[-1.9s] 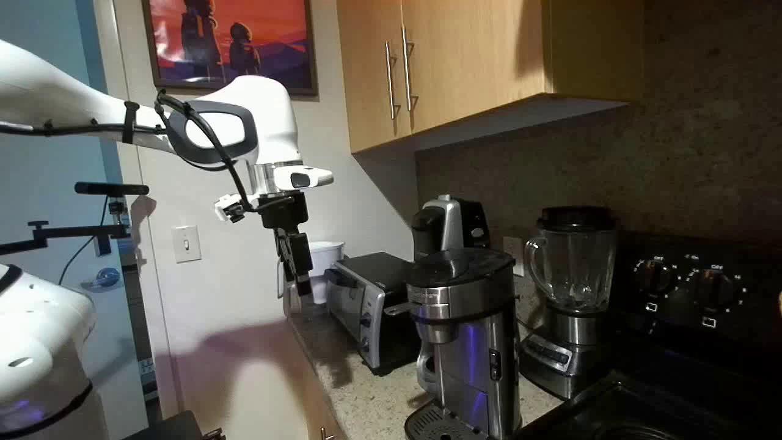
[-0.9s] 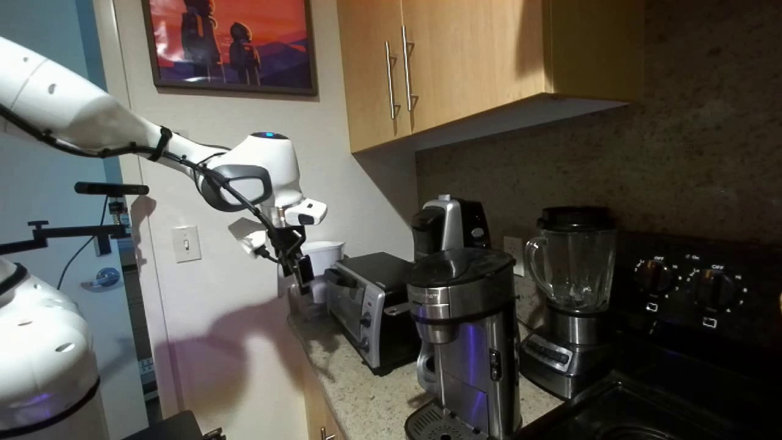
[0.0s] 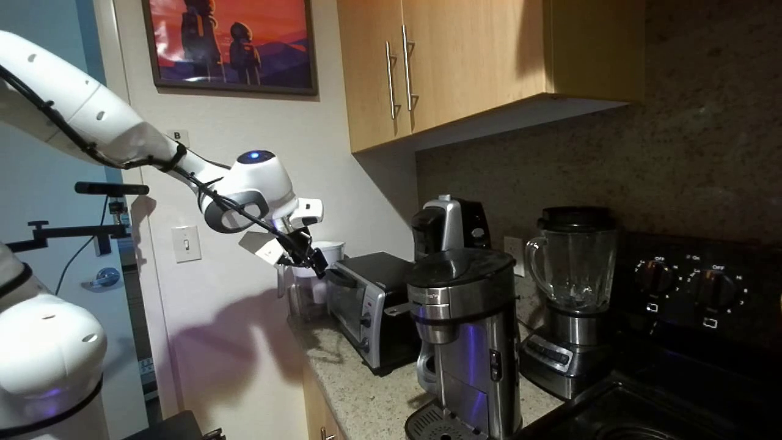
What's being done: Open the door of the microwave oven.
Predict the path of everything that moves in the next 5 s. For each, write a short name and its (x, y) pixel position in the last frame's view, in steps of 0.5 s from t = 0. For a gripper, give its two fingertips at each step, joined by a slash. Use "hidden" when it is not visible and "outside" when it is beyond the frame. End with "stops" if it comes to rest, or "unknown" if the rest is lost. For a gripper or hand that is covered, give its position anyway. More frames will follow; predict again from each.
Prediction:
gripper: (322, 276)/(300, 264) (322, 272)/(301, 261) (309, 255)/(287, 245) (309, 231)/(289, 219) (315, 231)/(295, 219) (312, 234)/(300, 228) (316, 236)/(315, 236) (331, 246)/(331, 246) (338, 257)/(338, 257) (341, 269)/(341, 269) (340, 274)/(340, 274)

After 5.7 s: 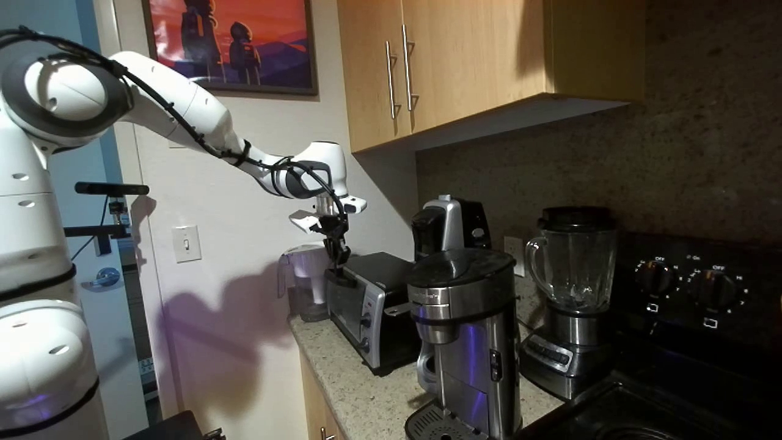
gripper: (339, 275)/(339, 274) (334, 277)/(334, 277) (333, 277)/(333, 276) (328, 277)/(328, 277) (329, 268)/(329, 268) (332, 266)/(331, 265) (335, 270)/(335, 270) (336, 271)/(335, 271) (336, 273)/(335, 273) (327, 277)/(327, 277) (323, 292)/(323, 292)

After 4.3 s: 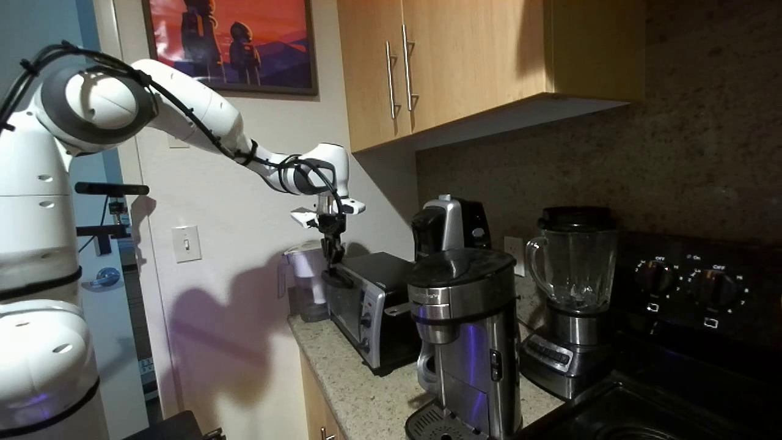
glass toaster oven door with black handle: (343, 302) (335, 306) (338, 305) (338, 304) (336, 305) (333, 308) (327, 313) (318, 332) (316, 346) stops
gripper: (333, 275)/(332, 275) (319, 284)/(319, 284) (329, 296)/(328, 296) (328, 296)/(328, 296) (323, 298)/(322, 298) (318, 301)/(318, 301) (313, 299)/(313, 299) (300, 290)/(300, 289) stops

